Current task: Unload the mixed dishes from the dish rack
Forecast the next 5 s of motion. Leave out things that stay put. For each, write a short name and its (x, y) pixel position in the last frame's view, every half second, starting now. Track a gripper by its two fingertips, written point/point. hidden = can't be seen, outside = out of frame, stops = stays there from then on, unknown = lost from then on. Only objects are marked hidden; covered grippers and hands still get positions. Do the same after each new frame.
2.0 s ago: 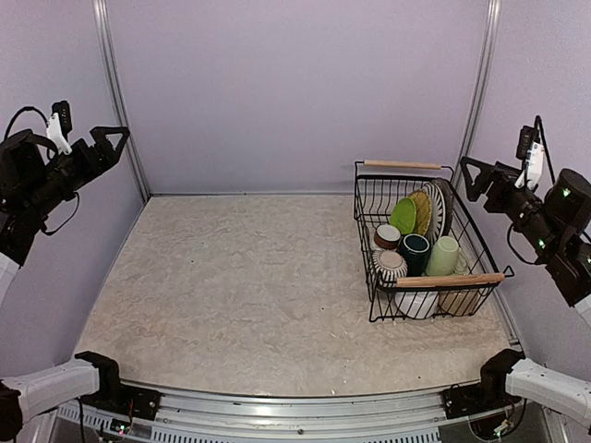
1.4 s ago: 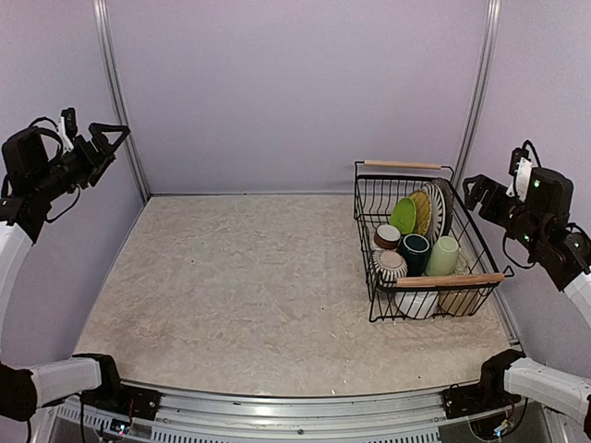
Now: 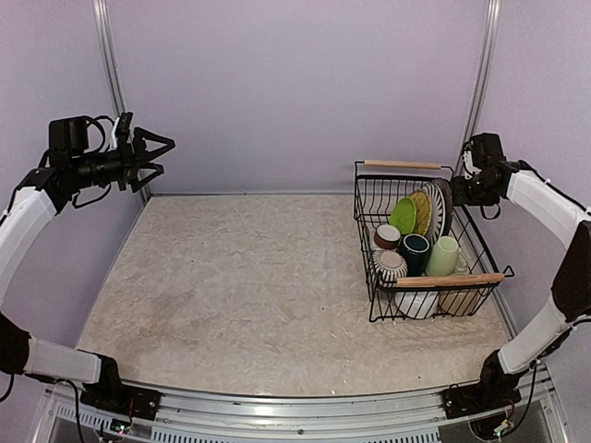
gray reindeer plate: (440, 210) (440, 210) (440, 210) (443, 209) (446, 204) (449, 201) (452, 195) (465, 181) (461, 170) (389, 171) (305, 192)
robot's left gripper: (163, 168)/(174, 144) (167, 172)/(181, 149) (178, 180)/(192, 157) (177, 178)/(189, 154) (176, 178)/(188, 153) (186, 187)/(201, 164) (187, 189)/(202, 165) (190, 191)/(204, 167) (198, 194)/(212, 169) (250, 213)/(262, 184) (245, 207)/(252, 186)
robot's right gripper: (455, 196)/(475, 196) (445, 185)/(457, 185) (440, 187)/(443, 187) (446, 187)/(447, 187) (452, 175)/(453, 175) (457, 171)/(458, 171) (459, 168)/(460, 168) (477, 152)/(478, 152) (484, 142)/(485, 142) (425, 149)/(425, 150) (336, 166)/(337, 166)

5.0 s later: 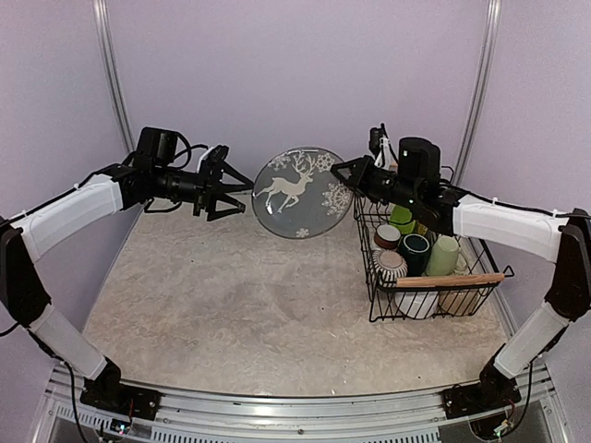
gray reindeer plate: (303, 193) (285, 193) (274, 183) (267, 194) (249, 198) (260, 220) (275, 245) (294, 276) (294, 288) (292, 293) (292, 293)
robot's left gripper: (244, 207)/(252, 186) (214, 195)/(227, 176) (232, 202)/(237, 189) (231, 198)/(232, 196) (215, 203)/(216, 201) (188, 208)/(189, 206) (246, 248)/(247, 246) (266, 274)/(267, 273) (265, 283)/(271, 276) (250, 293)/(274, 271) (220, 248)/(247, 230)
robot's right gripper: (333, 168)/(334, 168) (315, 169)/(316, 170) (304, 160)/(305, 161) (296, 173)/(297, 174) (294, 164)/(310, 180) (309, 159)/(341, 171) (337, 179)/(372, 185) (350, 154)/(383, 161) (351, 158)/(384, 165) (355, 160)/(388, 167) (370, 175)/(407, 180)

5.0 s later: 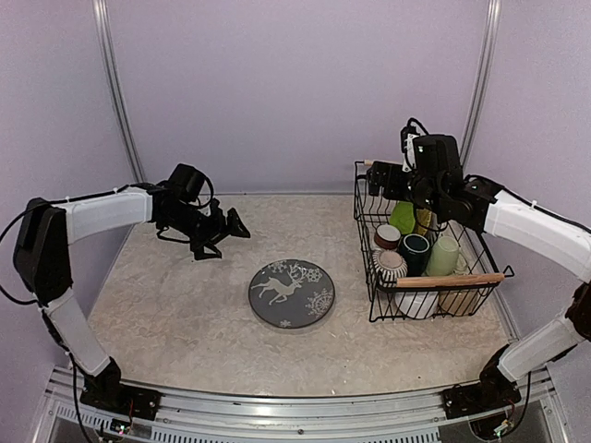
white plate with black stripes: (430, 214) (430, 214) (430, 214) (430, 214) (433, 216) (441, 209) (447, 191) (439, 183) (382, 182) (319, 188) (288, 194)
robot's left gripper: (222, 254)/(249, 236) (188, 200)/(216, 185) (181, 195)/(201, 175) (190, 200)/(208, 180) (191, 204)/(210, 184) (192, 206)/(211, 185) (194, 207)/(213, 186) (217, 211)/(231, 190) (234, 216)/(244, 192) (241, 212)/(248, 191) (237, 207)/(241, 193)
robot's right gripper: (369, 173)/(406, 179) (413, 187)/(448, 192) (438, 202)/(455, 204) (436, 203)/(446, 204) (439, 205)/(441, 205) (446, 199)/(449, 199) (463, 179)/(466, 180) (460, 175)/(462, 176) (411, 177)/(412, 178) (331, 184)/(332, 185) (302, 188)/(303, 189)

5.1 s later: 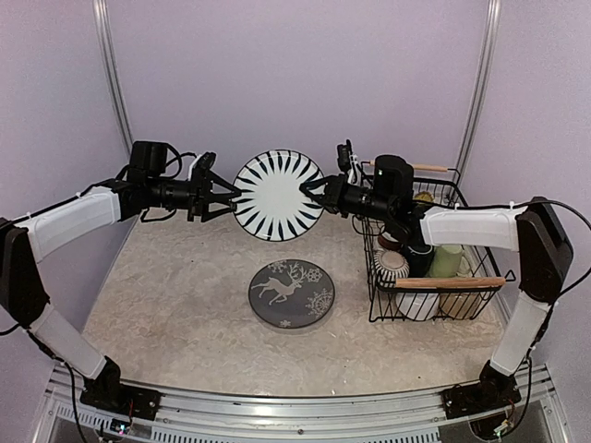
white plate with black stripes: (279, 196) (279, 192) (268, 196) (266, 205) (268, 217) (286, 259) (290, 280) (291, 282) (287, 285) (281, 288) (279, 289)
robot's left gripper: (235, 206)/(240, 193) (226, 207)/(234, 191) (234, 204)/(237, 197) (235, 205)/(236, 203) (237, 222)/(238, 220) (256, 258)/(258, 256) (262, 278)/(264, 276) (263, 281)/(265, 278) (256, 284)/(269, 273) (247, 288)/(270, 272) (243, 286)/(273, 272)
robot's right gripper: (301, 187)/(302, 188) (302, 184)/(303, 185) (291, 187)/(292, 189) (287, 189)/(290, 194) (315, 160)/(336, 174) (371, 158)/(398, 173) (370, 158)/(397, 172) (369, 158)/(396, 172) (369, 158)/(396, 172) (370, 160)/(398, 173) (372, 163)/(402, 176)

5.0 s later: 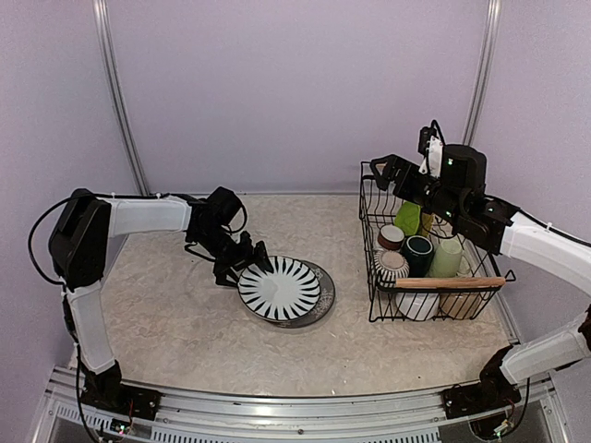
yellow woven plate: (421, 218) (421, 218) (421, 218) (421, 218) (421, 218) (426, 212) (440, 195) (394, 185) (295, 185) (266, 190) (266, 201)
robot's left gripper: (243, 286)/(273, 272) (248, 288)/(282, 281) (238, 271)/(271, 266) (219, 206)/(245, 192) (220, 175)/(243, 159) (219, 192)/(244, 180) (224, 197)/(248, 185) (239, 210)/(258, 192) (232, 204)/(247, 184) (238, 197)/(242, 190) (239, 198)/(240, 197)
robot's right gripper: (372, 163)/(402, 176) (373, 163)/(403, 176) (391, 174)/(427, 184) (425, 200)/(448, 205) (429, 207)/(439, 209) (429, 211)/(430, 211) (459, 184)/(459, 185) (420, 168)/(421, 169) (311, 178)/(311, 178) (281, 184)/(281, 185) (282, 184)/(291, 192)

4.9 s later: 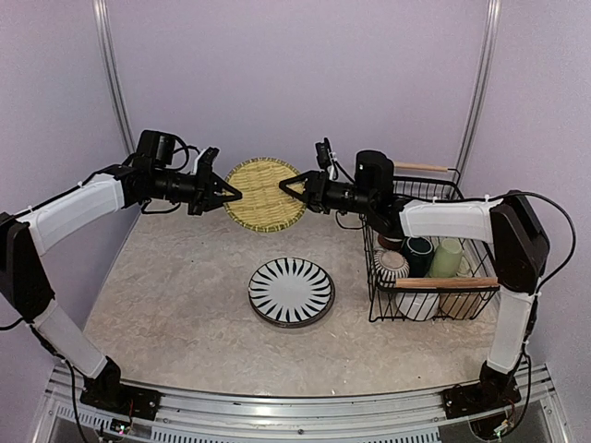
yellow woven plate: (265, 195) (271, 228) (286, 270) (291, 280) (291, 288) stops
small green plate: (407, 219) (407, 219) (407, 219) (407, 219) (407, 219) (407, 219) (407, 219) (407, 219) (407, 219) (406, 219) (419, 198)
robot's left gripper: (239, 197)/(240, 196) (247, 230)/(248, 229) (263, 271)/(265, 269) (271, 279)/(273, 277) (258, 291)/(281, 271) (244, 277)/(271, 254) (230, 229)/(256, 210) (230, 226)/(257, 208) (238, 233)/(264, 216) (240, 237)/(267, 220) (242, 239)/(269, 222)
robot's right gripper: (280, 186)/(286, 191) (328, 162)/(351, 172) (344, 167)/(369, 177) (341, 172)/(366, 181) (341, 174)/(366, 182) (346, 178)/(373, 186) (383, 193)/(417, 201) (407, 210)/(431, 213) (411, 213)/(419, 213) (416, 212)/(418, 212) (435, 185)/(437, 186)

